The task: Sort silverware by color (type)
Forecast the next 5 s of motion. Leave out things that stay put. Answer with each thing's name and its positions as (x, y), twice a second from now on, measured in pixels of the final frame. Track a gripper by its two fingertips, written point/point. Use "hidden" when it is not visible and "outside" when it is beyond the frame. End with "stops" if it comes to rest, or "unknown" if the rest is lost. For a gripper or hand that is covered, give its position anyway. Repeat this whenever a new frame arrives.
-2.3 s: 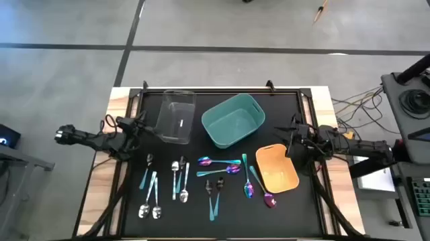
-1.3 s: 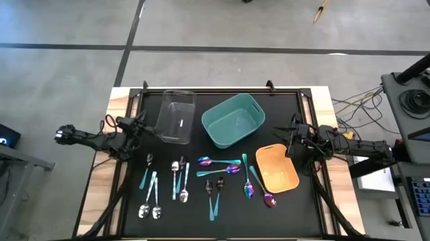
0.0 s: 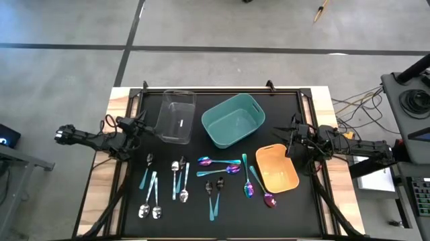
left gripper: (160, 133)/(160, 133) (154, 125)/(154, 125) (156, 120)/(156, 120) (168, 127)/(168, 127) (182, 139)/(182, 140) (197, 151)/(197, 152) (196, 153)/(196, 154) (187, 147)/(187, 148) (177, 141)/(177, 143) stops
right gripper: (274, 127)/(273, 134) (272, 129)/(272, 134) (267, 129)/(268, 134) (259, 133)/(260, 138) (251, 140)/(252, 146) (242, 148)/(244, 154) (234, 157)/(237, 162) (227, 166)/(231, 171) (219, 175)/(224, 179) (218, 176)/(226, 179) (219, 179)/(228, 181)

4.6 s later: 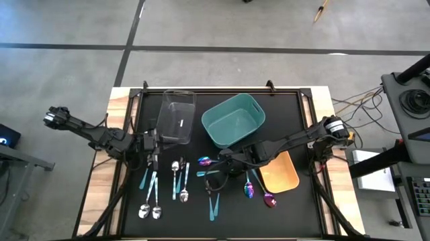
right gripper: (218, 177)/(226, 179) (219, 179)/(228, 181) (217, 183)/(226, 185) (216, 186)/(225, 188) (214, 189)/(224, 191) (214, 189)/(223, 192) (213, 189)/(223, 192) (213, 190)/(223, 193) (214, 190)/(224, 192) (215, 192)/(223, 193) (217, 192)/(222, 194)

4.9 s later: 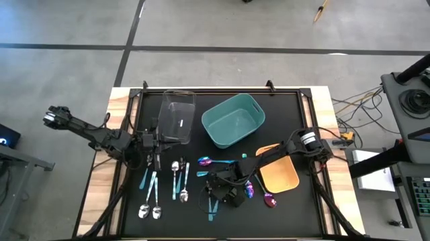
black spoon with teal handle: (218, 196) (217, 197) (216, 192) (220, 187) (227, 191) (231, 198) (242, 185) (260, 160) (277, 136) (267, 140) (267, 150)
left gripper: (181, 141)/(181, 143) (181, 141)/(181, 143) (186, 146)/(186, 147) (195, 153)/(195, 154) (201, 157)/(201, 159) (202, 159)/(202, 160) (200, 160)/(200, 161) (198, 160)/(198, 161) (196, 161)/(196, 162) (197, 159)/(197, 160) (197, 146)/(197, 147)
right gripper: (216, 192)/(222, 193) (219, 193)/(222, 194) (220, 187)/(222, 189) (222, 183)/(225, 184) (226, 189)/(229, 189) (229, 195)/(232, 195) (240, 183)/(243, 182) (258, 160)/(261, 159) (275, 137)/(278, 136) (267, 142)/(269, 141) (267, 153)/(270, 151)

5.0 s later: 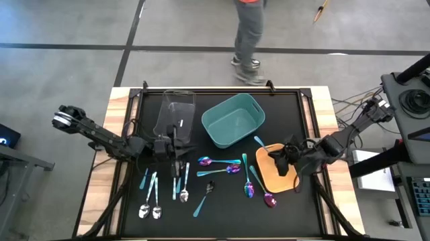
black spoon with teal handle: (267, 150) (275, 160) (280, 168) (275, 169) (274, 169) stops
left gripper: (197, 146)/(197, 147) (194, 130)/(194, 131) (191, 116)/(191, 118) (191, 115)/(191, 116) (191, 115)/(191, 117) (191, 116)/(191, 117) (191, 116)/(191, 117) (192, 116)/(192, 117) (192, 116)/(192, 117) (192, 117)/(192, 119) (193, 121)/(194, 124)
right gripper: (267, 153)/(270, 151) (274, 161)/(277, 160) (279, 168)/(281, 168) (274, 170)/(277, 170) (272, 170)/(275, 170) (271, 170)/(274, 170) (269, 169)/(274, 170) (268, 169)/(275, 170) (266, 167)/(275, 170) (265, 163)/(274, 167) (258, 156)/(266, 163)

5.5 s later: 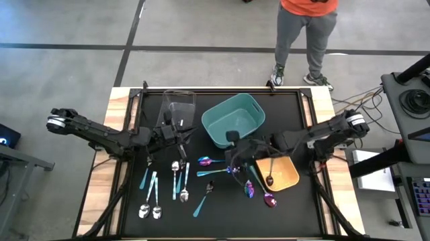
left gripper: (195, 127)/(197, 130) (196, 132)/(197, 135) (196, 138)/(197, 142) (190, 156)/(190, 162) (181, 166)/(182, 175) (175, 169)/(179, 177) (172, 172)/(179, 176) (171, 175)/(179, 177) stops
right gripper: (245, 145)/(249, 153) (250, 140)/(253, 147) (255, 138)/(257, 144) (260, 142)/(263, 148) (263, 135)/(264, 140) stops

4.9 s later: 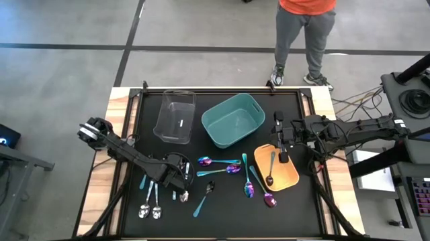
silver spoon with pale handle: (175, 179) (175, 179) (175, 179) (175, 179) (175, 179) (182, 181) (191, 183) (199, 185) (202, 185) (202, 180) (201, 171)
left gripper: (171, 177)/(179, 179) (171, 179)/(178, 180) (171, 180)/(178, 181) (172, 181)/(177, 182) (172, 181)/(175, 182) (179, 181)/(181, 183) (188, 182)/(189, 184) (196, 183)/(195, 186) (199, 183)/(198, 186) (200, 178)/(200, 180) (200, 169)/(199, 171)
right gripper: (264, 133)/(265, 138) (264, 133)/(265, 138) (264, 133)/(265, 138) (264, 133)/(265, 138) (264, 133)/(265, 138) (261, 136)/(262, 141) (257, 140)/(258, 145) (252, 144)/(254, 150) (245, 151)/(248, 158) (239, 156)/(242, 163) (234, 157)/(238, 165)

